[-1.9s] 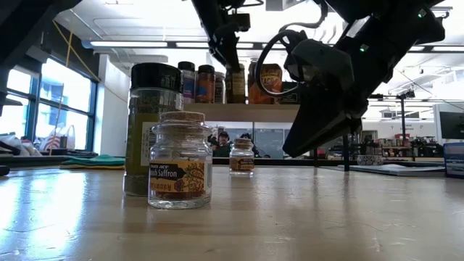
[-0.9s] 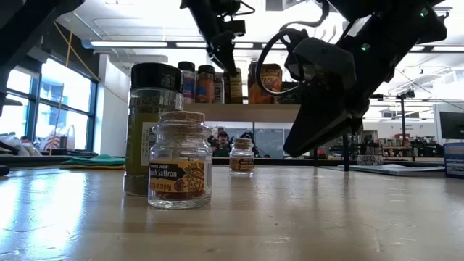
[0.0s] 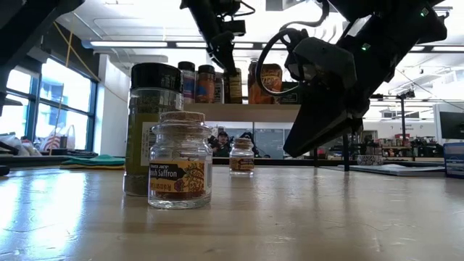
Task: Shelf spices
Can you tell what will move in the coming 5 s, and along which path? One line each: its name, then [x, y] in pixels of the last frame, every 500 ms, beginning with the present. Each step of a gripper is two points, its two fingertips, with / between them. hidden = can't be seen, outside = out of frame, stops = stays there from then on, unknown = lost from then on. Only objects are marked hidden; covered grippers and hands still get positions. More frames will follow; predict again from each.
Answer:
green herb bottle with black cap: [153, 130] [153, 130] [153, 130] [153, 130] [153, 130] [153, 130] [153, 130] [153, 130] [153, 130] [154, 130] [164, 113]
robot's left gripper: [232, 76]/[235, 76] [235, 73]/[239, 74] [236, 71]/[239, 75] [237, 78]/[239, 83] [239, 75]/[242, 81] [233, 46]/[237, 53] outside [175, 36]/[149, 1] [170, 98]/[149, 80] [175, 100]/[157, 83] [180, 94]/[164, 79]
robot's right gripper: [285, 153]/[289, 156] [285, 153]/[289, 156] [286, 153]/[290, 156] [288, 152]/[292, 155] [288, 152]/[292, 155] [296, 153]/[299, 156] [297, 126]/[300, 130] [292, 118]/[295, 123] [284, 118]/[287, 122] stops

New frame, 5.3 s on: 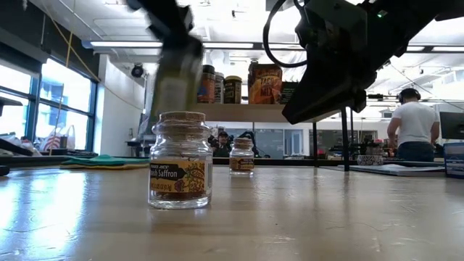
green herb bottle with black cap: [175, 87] [198, 86] [221, 85] [234, 85] [233, 86] stops
robot's left gripper: [196, 63]/[187, 46] [241, 28]/[245, 20] [235, 66]/[242, 61] [235, 70]/[242, 69] [234, 71]/[242, 69] [233, 72]/[240, 70] [232, 73]/[240, 70] [230, 71]/[239, 70] [230, 40]/[238, 38] [238, 34]/[246, 26] [229, 102]/[250, 95]
robot's right gripper: [284, 118]/[287, 122] [281, 115]/[285, 119] [281, 114]/[284, 119] [281, 114]/[285, 119] [281, 114]/[284, 119] [281, 115]/[285, 119] [281, 114]/[284, 119] [281, 115]/[285, 119] [284, 114]/[287, 118] [304, 101]/[306, 106] [324, 40]/[325, 47]

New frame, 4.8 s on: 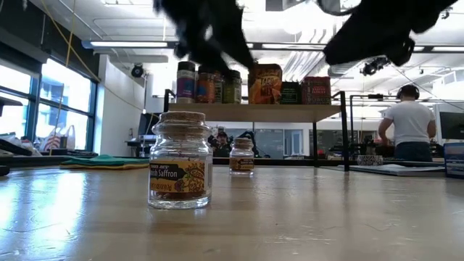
corked glass saffron jar: [241, 157] [242, 157] [242, 157] [242, 121] [243, 84] [243, 59] [243, 81] [244, 86] [241, 88] [236, 91] [235, 91]
robot's left gripper: [237, 75]/[254, 67] [236, 129]/[258, 124] [237, 143]/[257, 139] [241, 152]/[255, 148] [239, 107]/[251, 99] [239, 49]/[247, 44] [241, 75]/[248, 73] [241, 79]/[249, 78] [238, 84]/[246, 83] [235, 88]/[245, 86] [228, 84]/[238, 87]
robot's right gripper: [323, 59]/[324, 65] [321, 40]/[323, 47] stops

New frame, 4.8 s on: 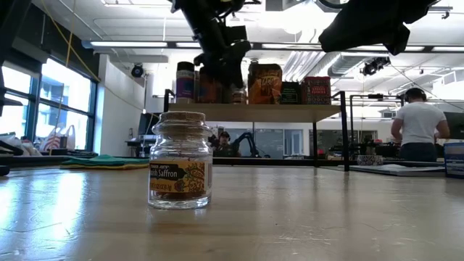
corked glass saffron jar: [181, 160] [181, 160] [181, 160] [181, 160] [181, 160] [181, 160] [180, 160] [180, 161] [177, 161] [217, 40] [245, 57]
robot's left gripper: [231, 87]/[241, 88] [227, 83]/[237, 86] [230, 41]/[240, 40] [185, 12]/[196, 5] [125, 9]/outside [104, 11]/outside [106, 7]/outside [108, 6]/outside [108, 6]/outside [108, 7]/outside [113, 1]/outside
robot's right gripper: [319, 43]/[321, 49] [319, 43]/[321, 49] [319, 42]/[321, 48] outside/[254, 11] [168, 6]/[182, 45] [159, 63]/[179, 90] [159, 100]/[179, 115] [159, 112]/[179, 124] [160, 129]/[175, 136] [198, 23]/[206, 40] [237, 43]/[241, 47]

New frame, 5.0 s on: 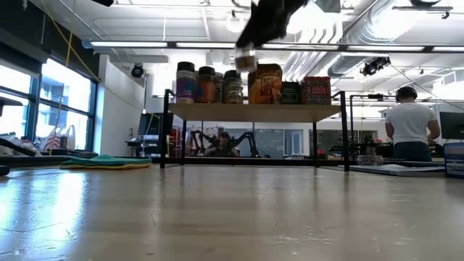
corked glass saffron jar: [245, 57] [253, 80] [257, 90] [256, 91] [256, 92] [255, 93] stops
robot's left gripper: [113, 1]/outside outside outside outside outside outside outside outside outside [148, 7]/outside [120, 46]/[121, 33]
robot's right gripper: [237, 43]/[241, 47] [246, 70]/[249, 74] [249, 80]/[253, 83] [248, 81]/[252, 84] [245, 73]/[249, 72] [267, 79]/[270, 78] [262, 90]/[263, 90] [260, 78]/[260, 78] outside outside outside

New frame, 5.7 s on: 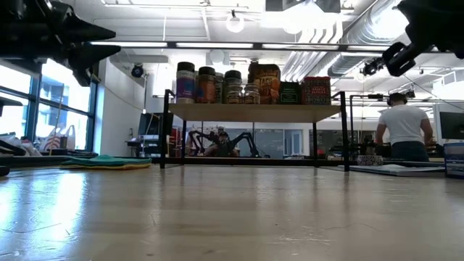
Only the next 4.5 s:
robot's left gripper: [122, 49]/[118, 38] [123, 54]/[118, 45] [122, 71]/[118, 63] stops
robot's right gripper: [400, 5]/[400, 6] [401, 3]/[401, 3] [389, 40]/[389, 41] [386, 64]/[386, 64] [377, 64]/[377, 64] [378, 71]/[378, 71] stops

